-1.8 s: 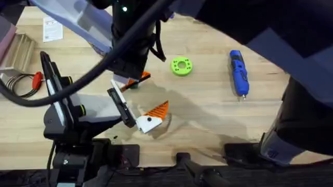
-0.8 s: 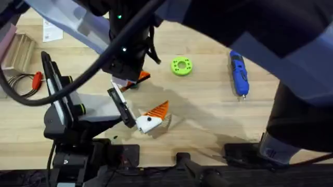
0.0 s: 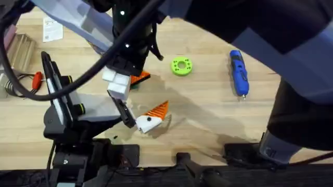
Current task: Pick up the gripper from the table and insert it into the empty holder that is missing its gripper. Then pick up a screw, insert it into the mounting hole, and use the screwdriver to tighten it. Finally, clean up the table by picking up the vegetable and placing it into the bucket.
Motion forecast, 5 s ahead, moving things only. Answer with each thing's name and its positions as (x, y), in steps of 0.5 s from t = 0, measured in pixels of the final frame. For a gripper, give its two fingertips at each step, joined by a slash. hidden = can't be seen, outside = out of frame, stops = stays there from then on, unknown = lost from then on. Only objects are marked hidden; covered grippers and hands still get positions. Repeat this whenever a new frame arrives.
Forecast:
blue electric screwdriver: (239, 74) (239, 74) (239, 74) (239, 74) (239, 74) (239, 74) (239, 74) (240, 74) (241, 63) (240, 37) (239, 11)
small black screw: hidden hidden (125, 79) (125, 79) (126, 79) (133, 92) stops
robot's left gripper: (152, 77)/(168, 102) (152, 77)/(168, 102) (152, 77)/(168, 102) (152, 77)/(168, 102) (153, 78)/(167, 100) (160, 89)/(160, 89) stops
robot's right gripper: (122, 88)/(134, 59) (131, 70)/(150, 42) (189, 58)/(217, 41) (238, 46)/(272, 43) (255, 42)/(290, 45) (242, 52)/(270, 55) (229, 63)/(251, 61) (227, 68)/(248, 67) (239, 68)/(239, 68) (240, 50)/(240, 50) outside

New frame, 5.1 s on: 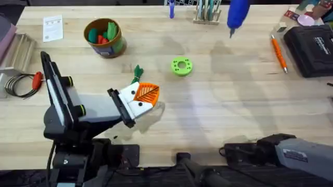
blue electric screwdriver: (239, 6) (203, 12) (167, 17) (137, 24) (124, 37) (118, 43) (116, 45) (114, 46) stops
robot's right gripper: outside outside outside (115, 3)/(115, 3) (107, 37)/(107, 37) (105, 44)/(105, 44) (103, 45)/(103, 45) (102, 44)/(102, 44) (100, 51)/(100, 51) stops

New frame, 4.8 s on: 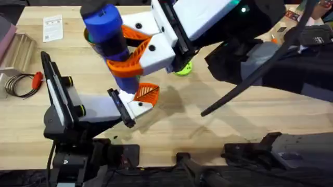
blue electric screwdriver: (112, 47) (111, 47) (111, 48) (111, 48) (111, 48) (109, 45) (114, 16) (187, 25) (216, 46) (227, 61) (227, 61)
small black screw: hidden hidden hidden hidden hidden (133, 92) (133, 92) (133, 92) (133, 92) (133, 92) (125, 82)
robot's left gripper: (160, 89)/(160, 89) (160, 89)/(160, 89) (160, 89)/(160, 89) (160, 89)/(160, 89) (160, 89)/(160, 89) (160, 89)/(160, 89) (160, 89)/(160, 89) (160, 89)/(160, 89) (160, 89)/(160, 89) (160, 89)/(160, 89) (152, 77)/(168, 101)
robot's right gripper: (101, 53)/(101, 53) (101, 53)/(101, 53) (101, 53)/(101, 53) (101, 53)/(101, 53) (101, 54)/(101, 54) (98, 50)/(98, 50) outside (181, 7)/(181, 7) (214, 51)/(214, 51) (217, 65)/(220, 53) (216, 59)/(227, 41)

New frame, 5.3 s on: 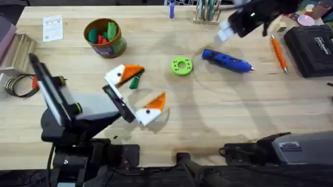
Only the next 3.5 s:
green toy vegetable bundle: (136, 77) (136, 77) (136, 76) (134, 72) (131, 67) (126, 59) (115, 47) (104, 34)
robot's left gripper: (145, 69)/(165, 91) (106, 50)/(136, 58) (102, 45)/(130, 46) (122, 74)/(145, 77) (136, 76)/(136, 76) (124, 31)/(124, 31) (91, 13)/(91, 13) (82, 21)/(108, 20)
robot's right gripper: (222, 36)/(246, 21) (234, 32)/(266, 29) (233, 64)/(261, 64) stops

